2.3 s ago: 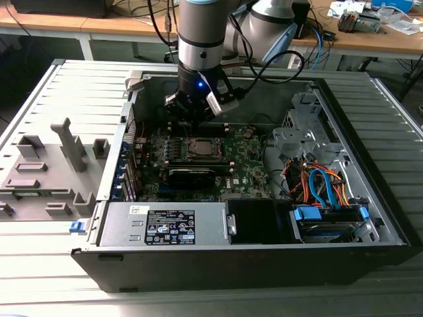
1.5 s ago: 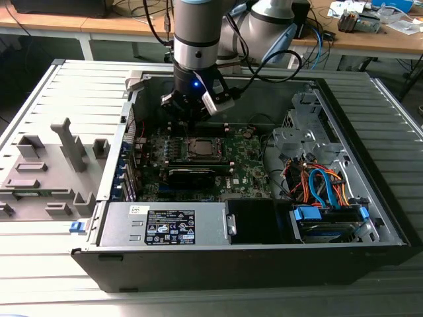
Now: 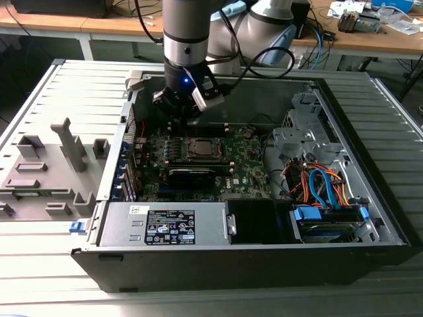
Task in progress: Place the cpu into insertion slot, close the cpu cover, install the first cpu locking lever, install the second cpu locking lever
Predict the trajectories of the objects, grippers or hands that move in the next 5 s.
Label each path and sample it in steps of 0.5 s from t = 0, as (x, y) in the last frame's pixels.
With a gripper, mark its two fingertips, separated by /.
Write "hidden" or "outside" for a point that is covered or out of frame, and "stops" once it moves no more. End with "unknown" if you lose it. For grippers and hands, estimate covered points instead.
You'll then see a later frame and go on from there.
gripper: (183, 130)/(183, 130) (181, 130)/(180, 130) (178, 130)/(178, 130) (175, 130)/(175, 130) (173, 128)/(173, 128) (179, 122)/(179, 122) (181, 123)/(181, 123) stops

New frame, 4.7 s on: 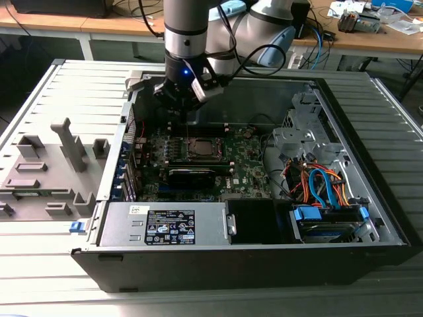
gripper: (183, 123)/(183, 123) (184, 123)/(183, 123) (184, 124)/(184, 124) (185, 124)/(185, 124) (186, 125)/(186, 125) (188, 125)/(187, 125) (189, 125)/(189, 125) (190, 125)/(190, 125) (192, 126)/(192, 126) stops

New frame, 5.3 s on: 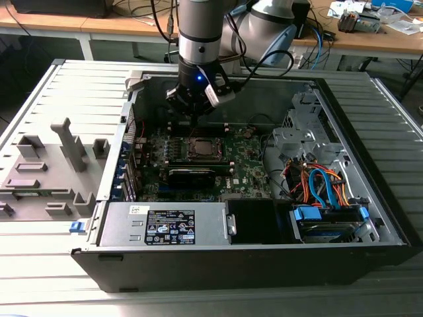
metal cpu locking lever: (194, 129) (194, 129) (194, 129) (195, 129) (197, 130) (199, 131) (200, 132) stops
gripper: (194, 127)/(194, 127) (194, 127)/(194, 127) (194, 128)/(194, 128) (194, 129)/(194, 129) (197, 131)/(197, 131) (199, 132)/(199, 132) (201, 132)/(201, 132) (202, 133)/(201, 133) stops

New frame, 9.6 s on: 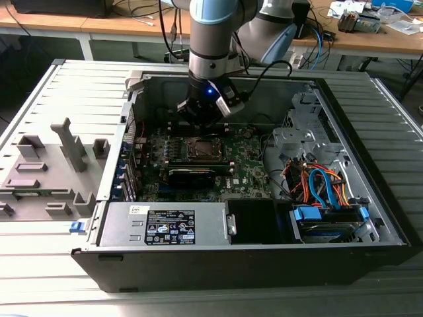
gripper: (202, 135)/(202, 135) (200, 133)/(200, 133) (196, 133)/(195, 133) (195, 133)/(195, 133) (193, 133)/(193, 133) (193, 134)/(193, 134) (193, 136)/(193, 136) (193, 135)/(193, 135) (193, 135)/(193, 135) (195, 137)/(194, 137) (200, 138)/(199, 138)

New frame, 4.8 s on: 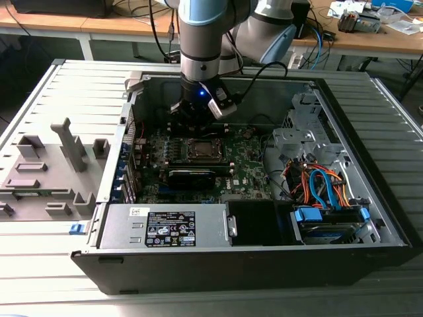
gripper: (198, 137)/(197, 137) (202, 138)/(202, 138) (204, 138)/(204, 138) (206, 138)/(206, 138) (209, 138)/(209, 138) (212, 138)/(212, 138) (212, 137)/(212, 137) (212, 136)/(212, 136) (213, 133)/(213, 133) (211, 133)/(211, 133) (206, 133)/(205, 133)

